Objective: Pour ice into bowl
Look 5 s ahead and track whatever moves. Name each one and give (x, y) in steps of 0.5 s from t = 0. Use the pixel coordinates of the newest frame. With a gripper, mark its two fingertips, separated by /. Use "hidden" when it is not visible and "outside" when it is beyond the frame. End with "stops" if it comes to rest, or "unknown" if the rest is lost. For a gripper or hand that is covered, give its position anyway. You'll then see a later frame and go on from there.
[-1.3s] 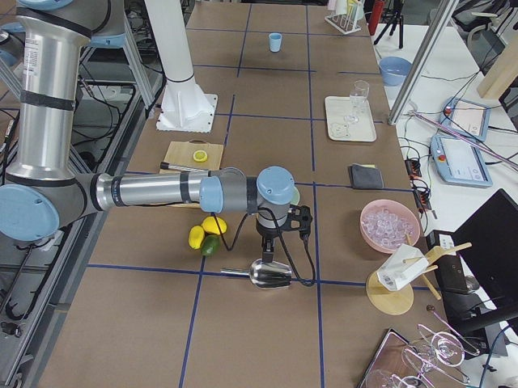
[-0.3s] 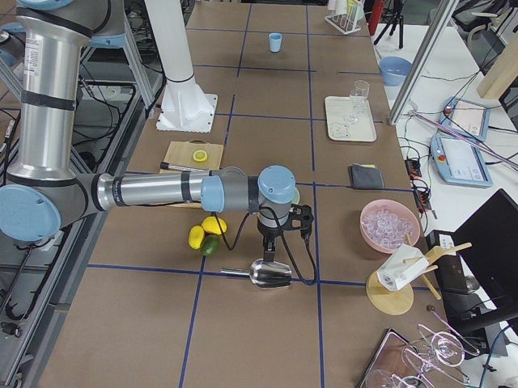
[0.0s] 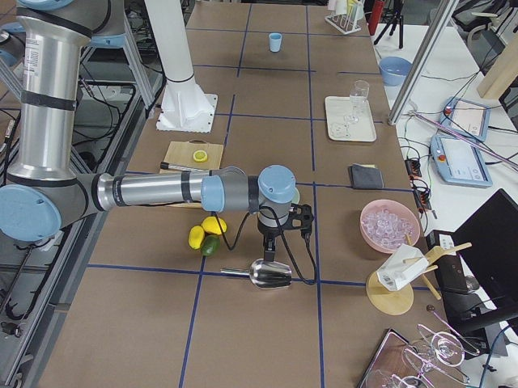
light green bowl: (282, 199) (282, 199) (282, 199) (282, 199) (282, 199) (282, 195) (282, 179) (282, 163) (276, 136) (268, 106) (269, 103)
robot's right gripper: (270, 228)/(269, 255) (270, 223)/(270, 250) (272, 207)/(276, 231) (281, 193)/(285, 215) (284, 194)/(286, 215) (283, 201)/(284, 219) (280, 211)/(281, 213) (281, 184)/(281, 185) (272, 143)/(271, 144) (263, 116)/(263, 117) (266, 100)/(266, 100)

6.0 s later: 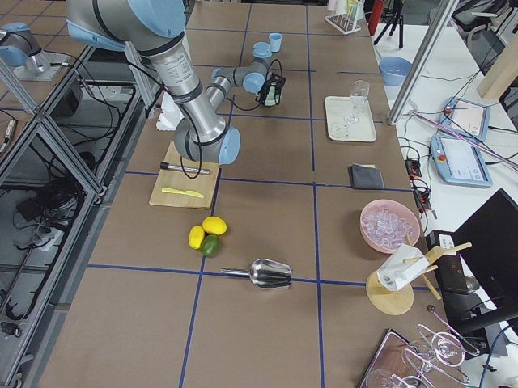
robot's left gripper: outside outside outside (281, 10)/(277, 15) (270, 22)/(270, 27) (265, 29)/(265, 34) (265, 31)/(266, 38) (265, 33)/(266, 40) (268, 34)/(268, 42) (270, 35)/(271, 43) (273, 37)/(273, 46)
robot's right gripper: (263, 103)/(263, 104) (267, 98)/(263, 106) (278, 94)/(271, 109) (279, 112)/(273, 128) stops

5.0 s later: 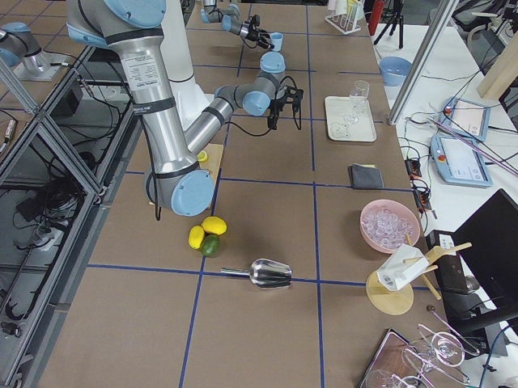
light blue cup: (276, 42) (276, 42) (276, 42) (276, 42) (277, 41) (278, 40) (282, 40) (285, 38) (282, 43) (280, 51) (278, 57)
robot's left gripper: (273, 37)/(273, 46) (275, 37)/(275, 46) (275, 39)/(276, 47) (278, 36)/(279, 45) (278, 37)/(280, 46) (279, 39)/(281, 47) (284, 37)/(285, 44) (290, 40)/(289, 46) (290, 42)/(287, 51) (287, 55)/(282, 65) (287, 60)/(282, 72)

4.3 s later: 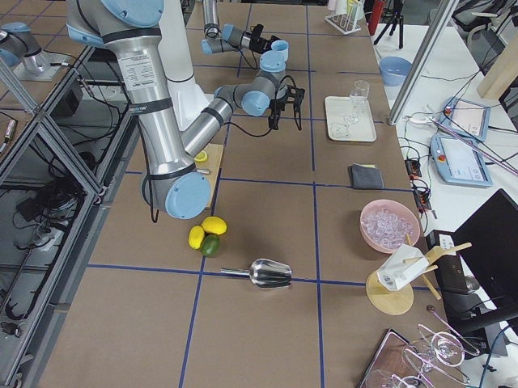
light blue cup: (280, 49) (279, 55) (278, 62) (276, 66) hidden hidden hidden (277, 58) (276, 47) (276, 40) (276, 37)
robot's left gripper: (288, 50)/(283, 61) (287, 60)/(282, 73) (288, 61)/(283, 72) (286, 66)/(282, 73) (286, 68)/(281, 73) (284, 71)/(281, 74) (285, 66)/(282, 69) (286, 53)/(281, 63) (283, 42)/(280, 53) (280, 40)/(278, 47) (278, 38)/(278, 44)
robot's right gripper: (281, 111)/(275, 128) (282, 113)/(276, 130) (282, 112)/(276, 130) (282, 112)/(276, 129) (282, 114)/(276, 131) (282, 116)/(276, 133) (284, 117)/(277, 134) stops

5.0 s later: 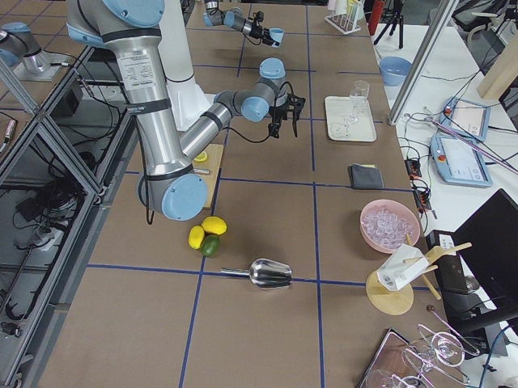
robot's left gripper: (278, 38)/(278, 44) (279, 38)/(279, 44) (278, 39)/(278, 45) (278, 41)/(278, 47) (278, 42)/(278, 48) (277, 40)/(277, 49) (275, 39)/(274, 47) (268, 37)/(266, 45) (260, 37)/(255, 44) (258, 25)/(251, 32) (262, 14)/(254, 21)
robot's right gripper: (284, 120)/(277, 137) (283, 120)/(276, 136) (282, 119)/(275, 136) (281, 118)/(275, 134) (281, 117)/(274, 133) (281, 115)/(275, 131) (281, 114)/(275, 130) (281, 112)/(275, 129) (278, 107)/(272, 124) (262, 96)/(256, 112) (259, 93)/(253, 107)

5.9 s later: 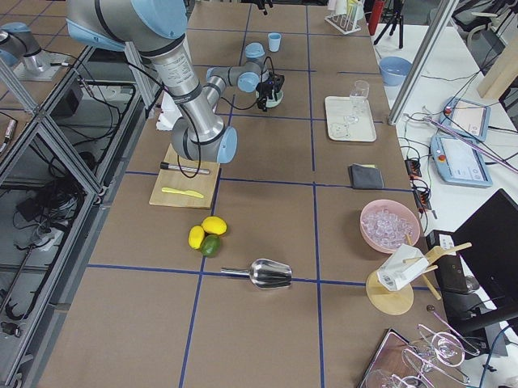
light green bowl: (271, 97) (273, 95) (275, 93) (279, 116) (282, 138) (280, 158) (276, 178) (273, 197) (274, 199) stops
robot's left gripper: (271, 6)/(265, 13) (274, 3)/(270, 11) (277, 1)/(273, 9) (276, 6)/(273, 11) (281, 7)/(279, 11) outside/(292, 2) outside stops
robot's right gripper: (270, 99)/(265, 111) (267, 105)/(266, 109) (269, 101)/(268, 102) (279, 116)/(279, 117) (281, 148)/(281, 149) (269, 182)/(269, 183) (269, 207)/(269, 208) (271, 211)/(271, 212) (275, 211)/(275, 212) (275, 210)/(275, 213) (279, 193)/(278, 212)

